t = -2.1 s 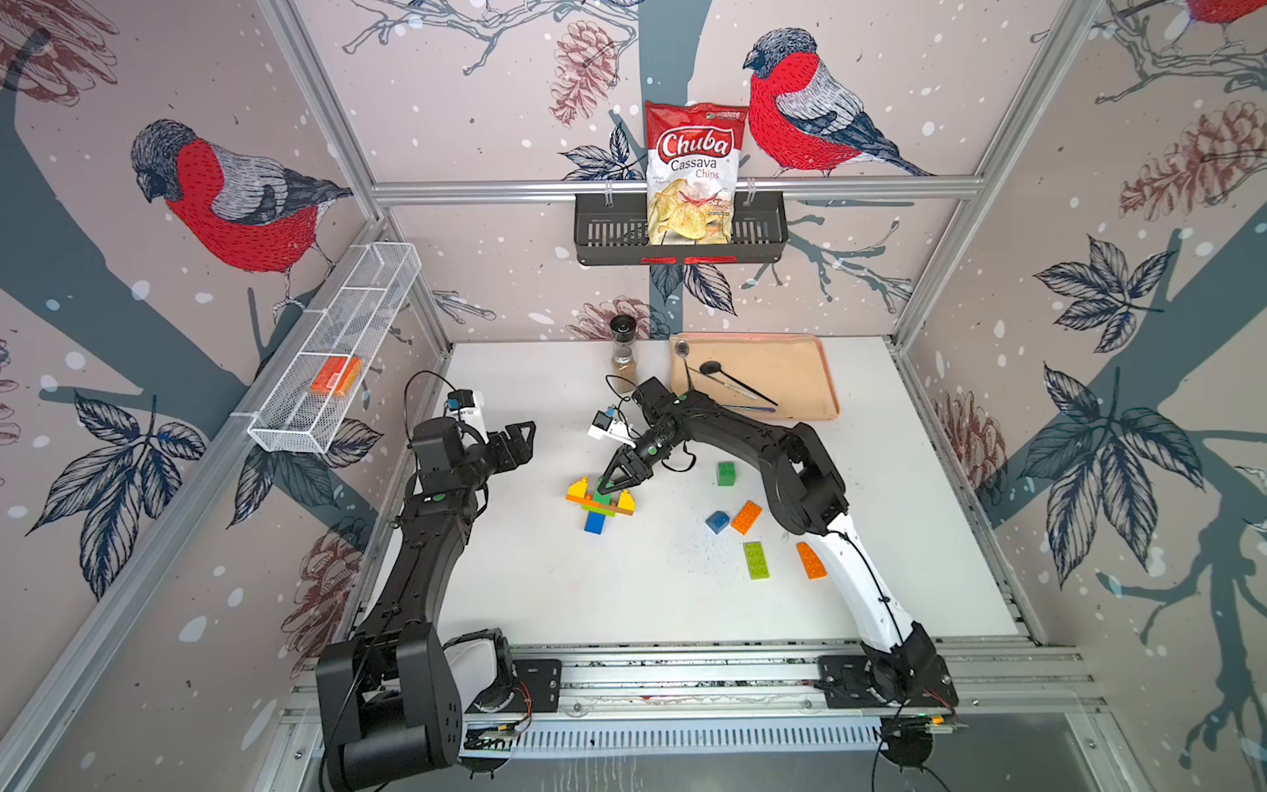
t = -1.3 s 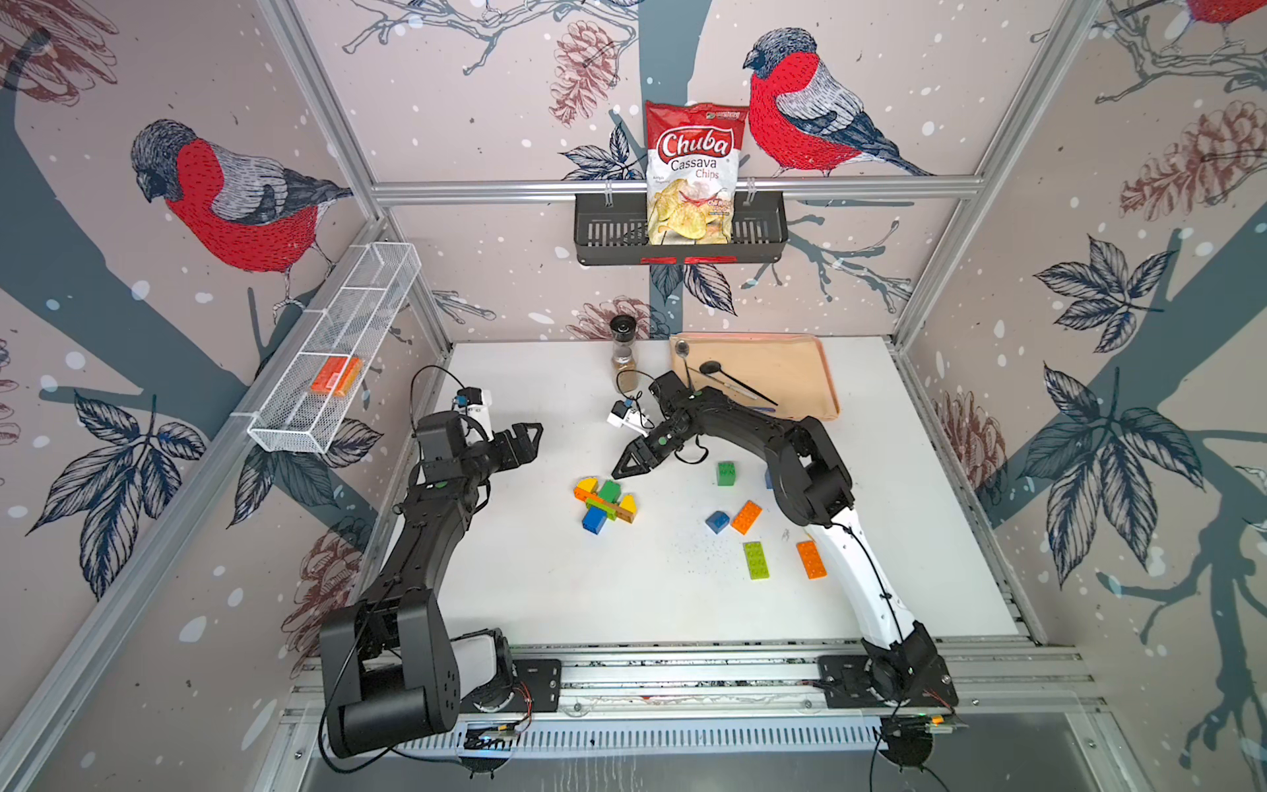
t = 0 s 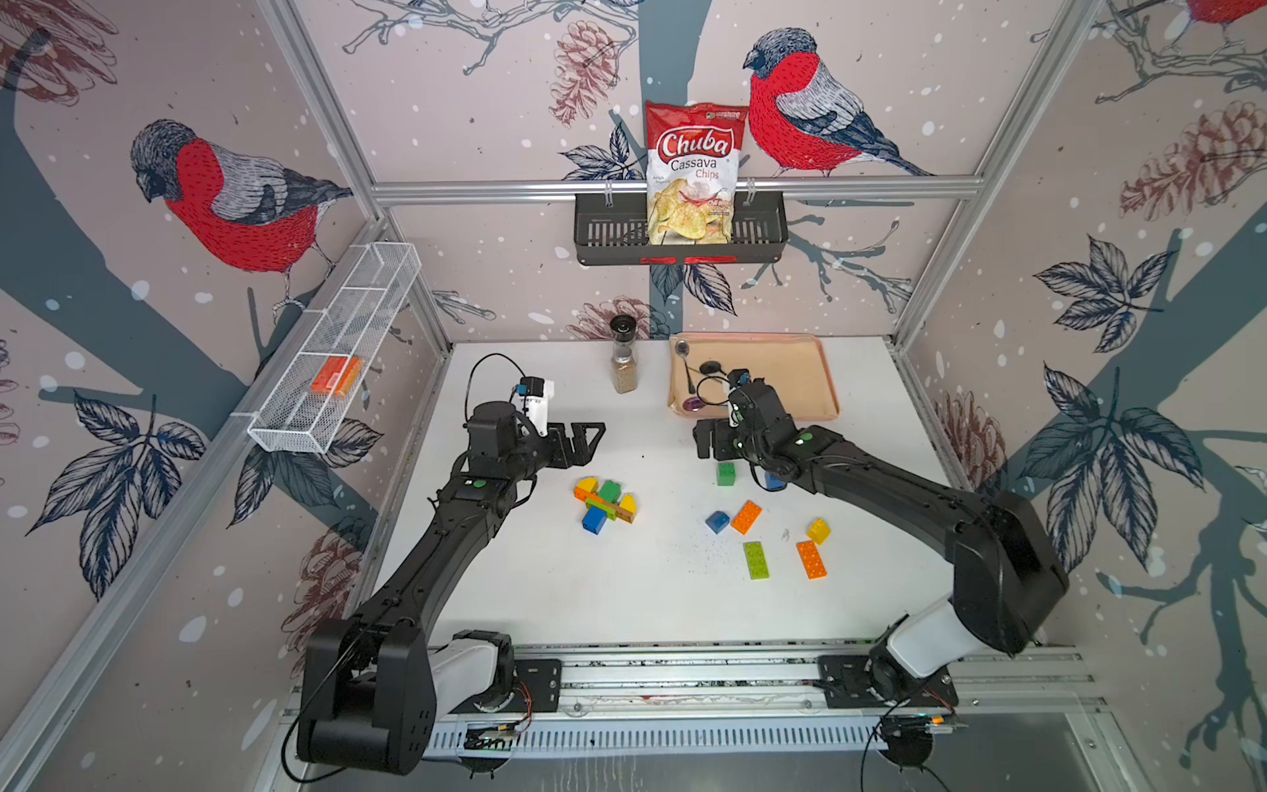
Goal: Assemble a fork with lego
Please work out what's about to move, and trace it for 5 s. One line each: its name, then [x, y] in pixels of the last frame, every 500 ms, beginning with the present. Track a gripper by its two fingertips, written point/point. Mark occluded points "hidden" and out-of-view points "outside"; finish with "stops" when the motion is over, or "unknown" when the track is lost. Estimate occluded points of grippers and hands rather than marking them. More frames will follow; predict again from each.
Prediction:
small blue brick: [774, 479] hidden hidden hidden hidden [774, 479] hidden hidden [715, 497] hidden hidden
robot's left gripper: [564, 426]/[602, 427] [600, 419]/[633, 420] [610, 424]/[643, 425] [613, 433]/[644, 431] [613, 435]/[643, 431] [607, 434]/[636, 430] [598, 435]/[627, 429] stops
robot's right gripper: [693, 433]/[739, 429] [733, 454]/[778, 459] [738, 490]/[780, 502] [765, 481]/[798, 491] [768, 471]/[792, 476] [763, 470]/[778, 471] [709, 485]/[719, 473] [708, 496]/[713, 482] [711, 506]/[713, 491] [701, 505]/[713, 463] [689, 498]/[717, 468]

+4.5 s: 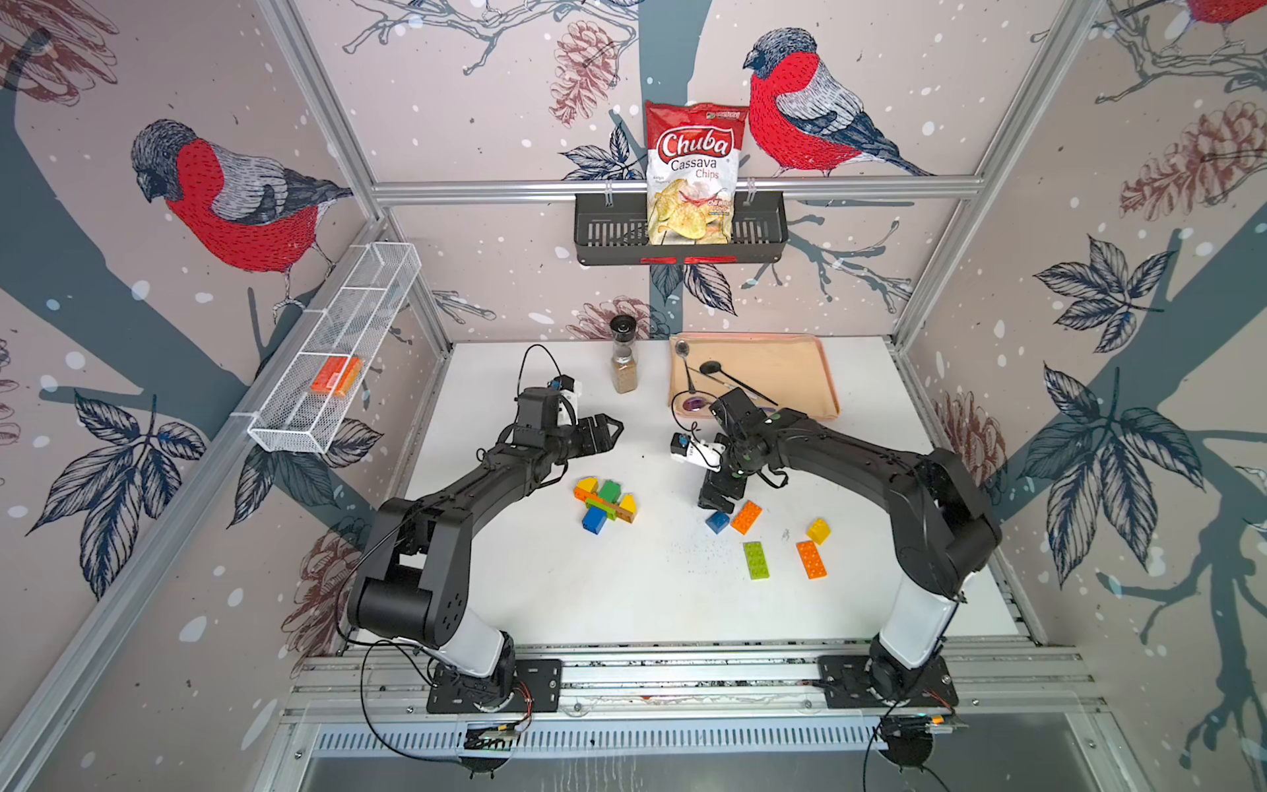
long orange brick: [746, 517] [746, 517] [746, 517] [746, 517] [745, 516] [743, 515] [742, 514] [744, 511] [746, 509] hidden [715, 491]
robot's right gripper: [701, 505]/[713, 463] [689, 498]/[717, 468] [706, 508]/[749, 492] [744, 486]/[791, 495] [750, 500]/[783, 516] [728, 505]/[755, 520] [727, 507]/[749, 512] [736, 511]/[749, 511] [734, 489]/[749, 486] [722, 481]/[731, 469] [709, 486]/[715, 473]

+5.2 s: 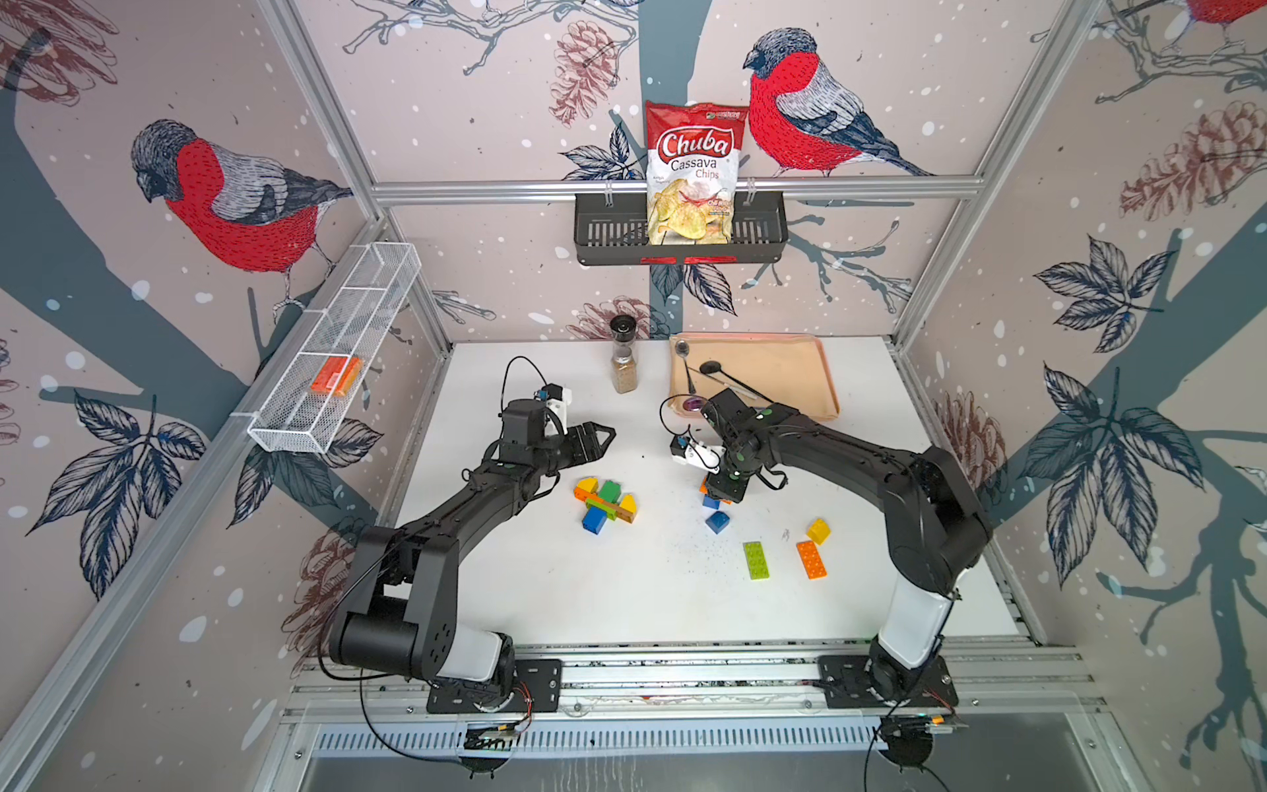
robot's right gripper: [712, 496]/[716, 483] [709, 498]/[713, 485] [704, 502]/[708, 489] [705, 503]/[709, 489] [705, 510]/[709, 494] [699, 498]/[720, 458] [701, 496]/[736, 459] [725, 497]/[773, 480] [740, 546]/[777, 543] [737, 549]/[764, 547] [740, 553]/[761, 550]

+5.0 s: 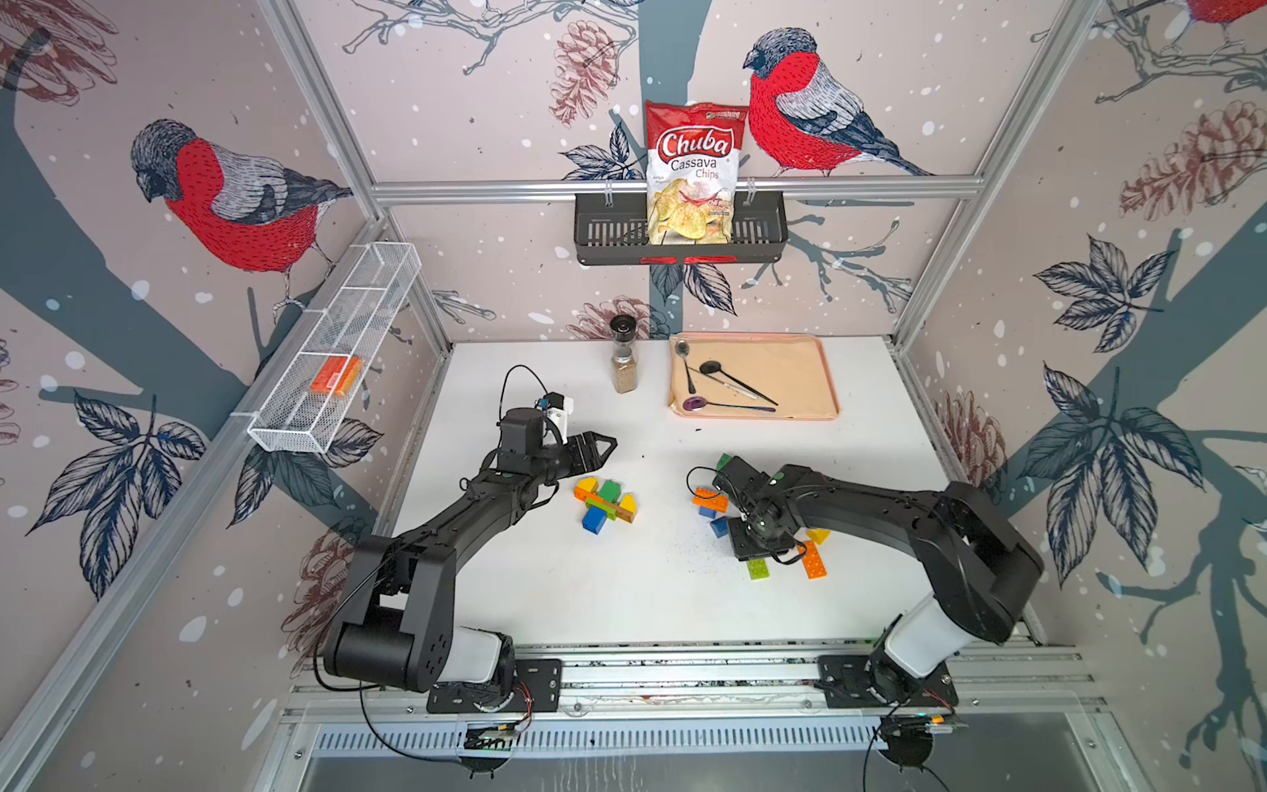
long lime brick: [756, 560] [752, 556] [756, 501] hidden hidden hidden hidden hidden hidden hidden hidden
robot's left gripper: [593, 448]/[614, 442] [596, 449]/[616, 444] [624, 450]/[626, 450] [637, 458]/[638, 458] [660, 475]/[665, 474] [679, 486]/[689, 483] [690, 494]/[701, 490] stops
robot's right gripper: [740, 553]/[761, 550] [743, 548]/[755, 545] [742, 488]/[755, 480] [732, 488]/[742, 476] [719, 496]/[725, 482] stops

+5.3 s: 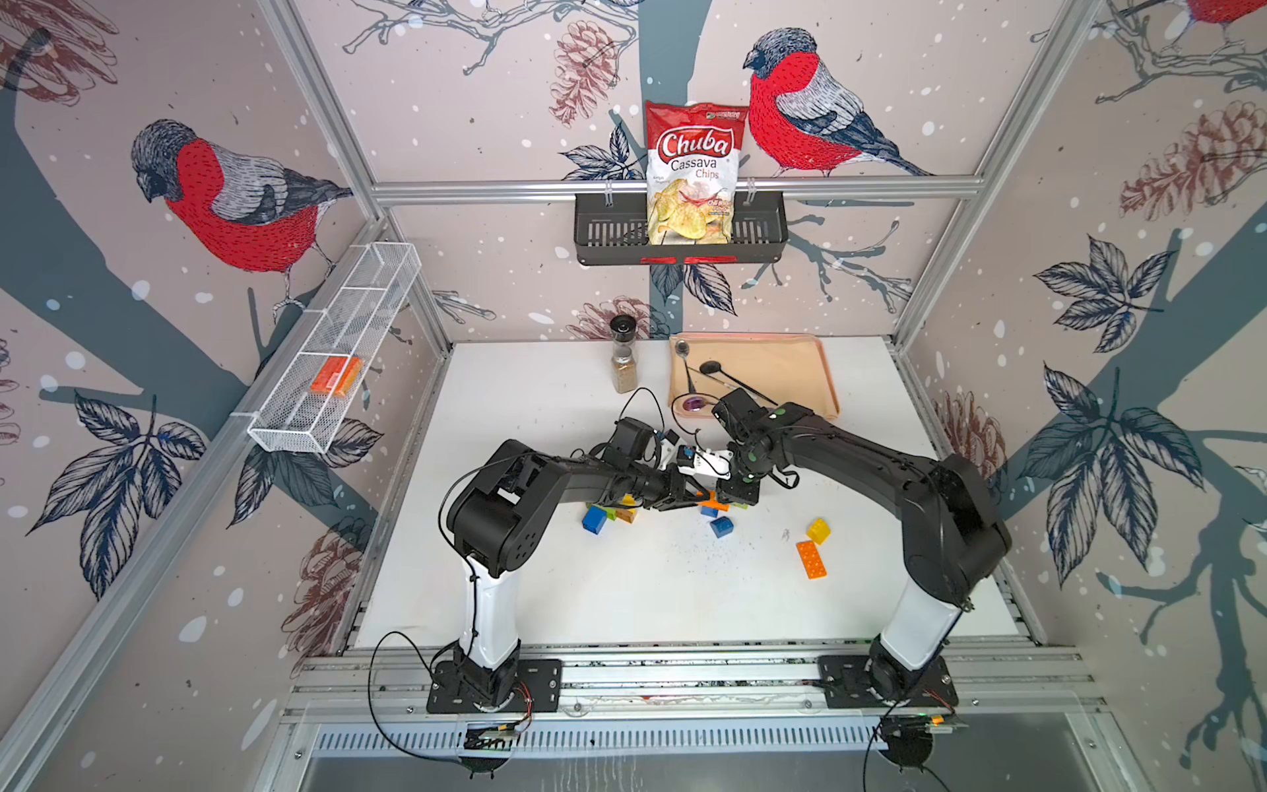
robot's right gripper: [721, 501]/[723, 487] [720, 503]/[722, 489] [719, 505]/[720, 491] [717, 508]/[718, 493] [721, 502]/[722, 488] [719, 504]/[721, 490] [718, 502]/[719, 488] [713, 504]/[715, 490] [707, 498]/[710, 484] [704, 507]/[716, 463] [706, 484]/[731, 446]

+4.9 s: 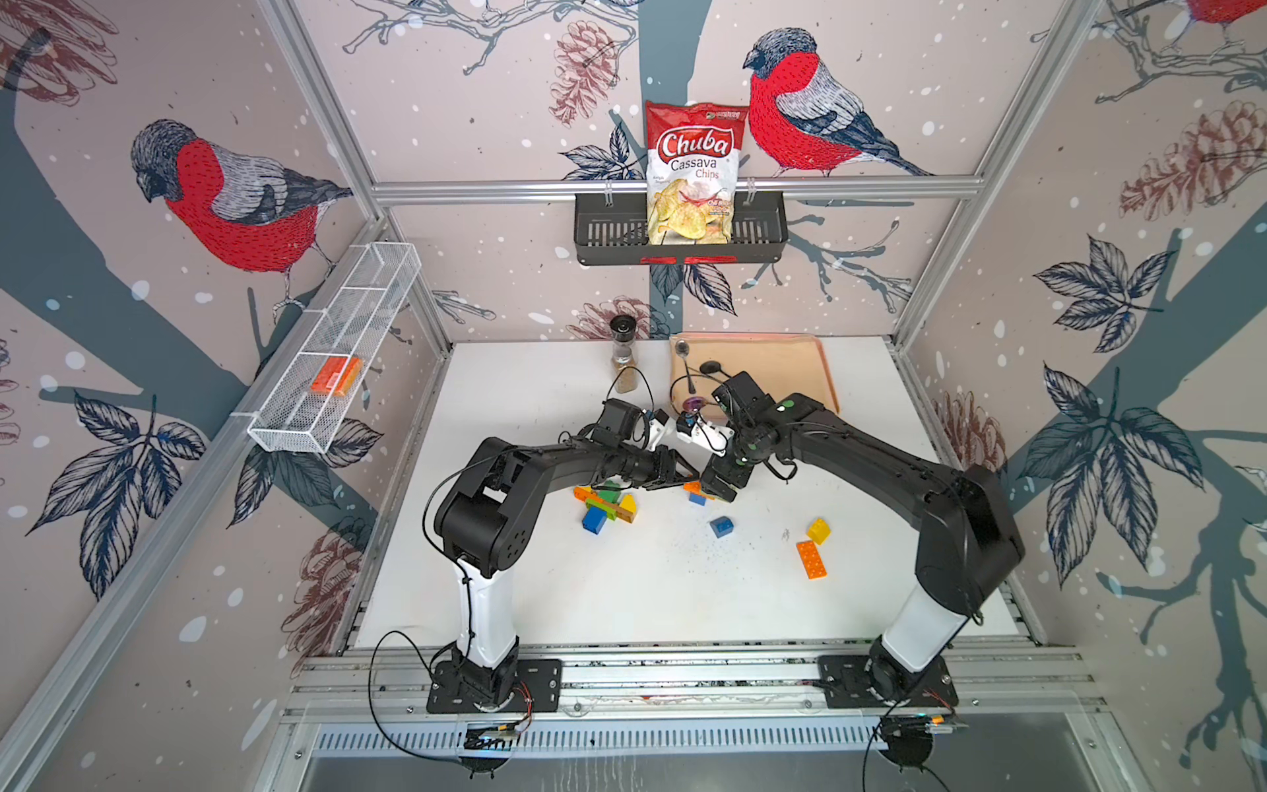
long orange brick: [812, 560] [812, 560] [812, 560] [812, 560] [812, 560] [796, 547] [780, 534] [780, 532] [780, 531] [780, 533] hidden
robot's left gripper: [686, 480]/[698, 477] [665, 484]/[683, 479] [651, 478]/[678, 476] stops
robot's right gripper: [705, 490]/[724, 449] [729, 453]/[773, 429] [774, 450]/[827, 455] [784, 530]/[835, 542] [790, 558]/[824, 568] [780, 552]/[796, 555] [766, 543]/[791, 542] [770, 546]/[792, 546] [770, 543]/[793, 544] [775, 543]/[790, 544] [772, 507]/[787, 506]

